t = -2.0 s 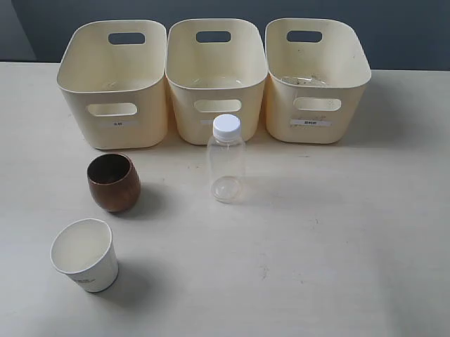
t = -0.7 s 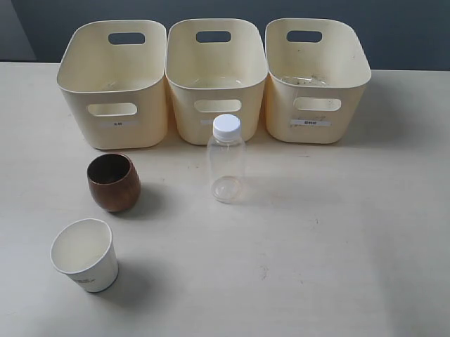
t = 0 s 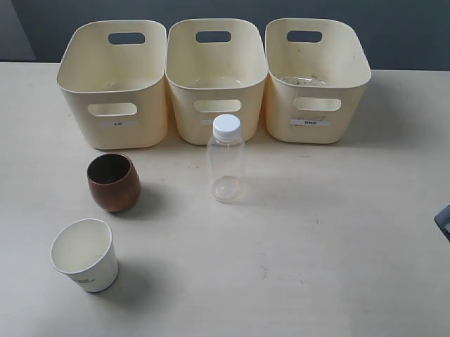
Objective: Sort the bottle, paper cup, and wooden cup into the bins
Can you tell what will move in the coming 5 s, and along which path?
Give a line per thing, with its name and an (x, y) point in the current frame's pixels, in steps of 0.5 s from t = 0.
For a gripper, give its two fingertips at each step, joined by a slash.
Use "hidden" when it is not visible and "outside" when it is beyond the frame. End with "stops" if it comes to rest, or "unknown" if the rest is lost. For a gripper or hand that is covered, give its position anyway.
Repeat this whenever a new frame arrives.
robot's right gripper: (449, 216)/(449, 216) outside (425, 105)/(425, 105) (325, 125)/(325, 125) (273, 139)/(273, 139) (252, 127)/(252, 127) (232, 161)/(252, 145) (220, 163)/(260, 132) (214, 137)/(257, 112) (215, 142)/(256, 119) (208, 126)/(250, 107)

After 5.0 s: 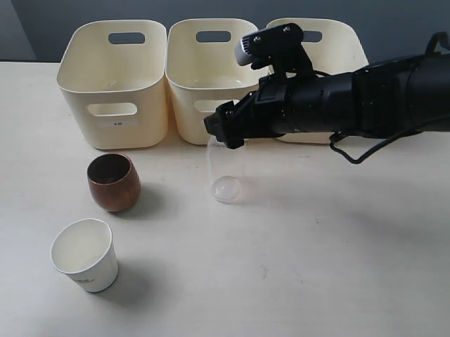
clear plastic bottle with white cap: (226, 159) (226, 159) (226, 159) (219, 166) (220, 142) (243, 116) (297, 76) (327, 31) (331, 25) (325, 40) (315, 56)
robot's right gripper: (208, 126)/(250, 107) (208, 131)/(250, 114) (202, 128)/(240, 114) (197, 132)/(220, 124) (197, 113)/(221, 106) (219, 84)/(245, 77) (265, 34)/(296, 28) outside outside outside outside

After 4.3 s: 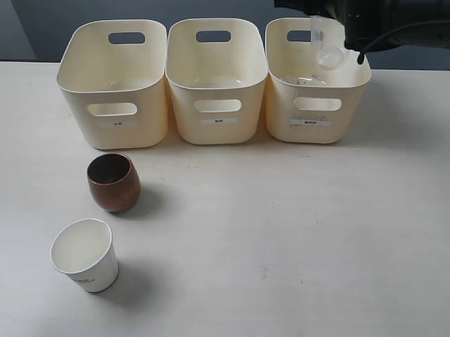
clear plastic bottle with white cap: (328, 33) (319, 49) (310, 66) (300, 82) hidden hidden (299, 86) stops
robot's right gripper: outside outside (291, 11)/(332, 2) (289, 21)/(337, 16) (169, 68)/(209, 71) (98, 139)/(148, 129) (93, 190)/(144, 182) (75, 213)/(129, 201) (79, 217)/(133, 204) (85, 225)/(138, 212) (90, 234)/(142, 221)

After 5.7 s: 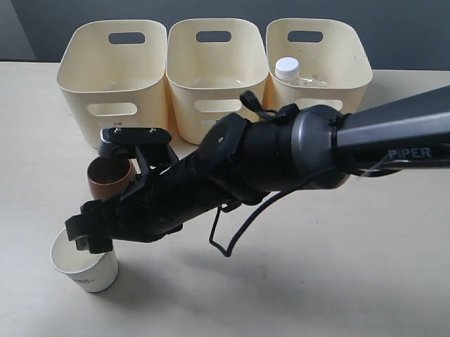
white paper cup: (85, 255) (85, 255) (85, 255) (87, 256) (89, 256) (90, 255) (92, 247) (121, 139) (183, 36) (216, 17) (228, 38)
robot's right gripper: (76, 243)/(131, 229) (78, 237)/(132, 224) (78, 237)/(132, 224) (78, 236)/(133, 223) (87, 248)/(139, 234) (104, 242)/(124, 237) (112, 242)/(112, 242) (146, 106)/(146, 106) (197, 21)/(197, 22) (238, 11)/(238, 11) (247, 37)/(247, 37)

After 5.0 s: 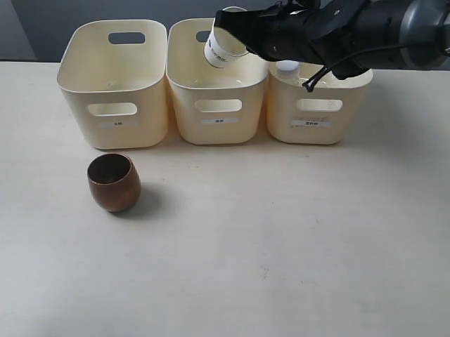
white paper cup: (228, 38) (210, 46) (214, 63) (219, 80) (222, 94) hidden hidden hidden hidden hidden hidden
robot's right gripper: (247, 37)/(247, 37) (224, 42)/(232, 43) (194, 62)/(223, 69) (163, 67)/(194, 77) (103, 112)/(141, 114) (113, 146)/(150, 146) (105, 159)/(142, 159) (98, 166)/(135, 164) (103, 164)/(139, 162) (104, 162)/(140, 160) (104, 159)/(140, 157)

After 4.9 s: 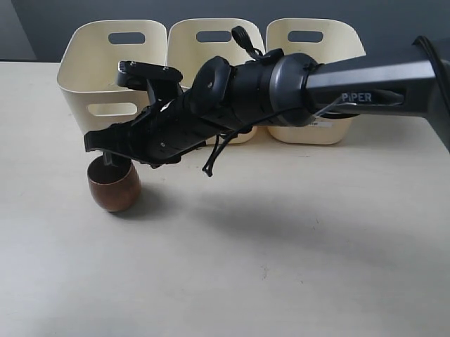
brown wooden cup: (114, 183) (114, 183) (108, 183) (102, 184) (83, 165) (57, 92) (87, 41) (122, 48) (133, 71) (129, 72) (129, 72)
robot's right gripper: (104, 159)/(140, 157) (111, 165)/(145, 162) (115, 175)/(149, 173) (129, 178)/(133, 178) (110, 164)/(115, 164) (71, 89)/(77, 89) (127, 20)/(132, 22) (135, 44)/(150, 49) (121, 50)/(152, 59) (108, 46)/(141, 50) (161, 59)/(194, 52)

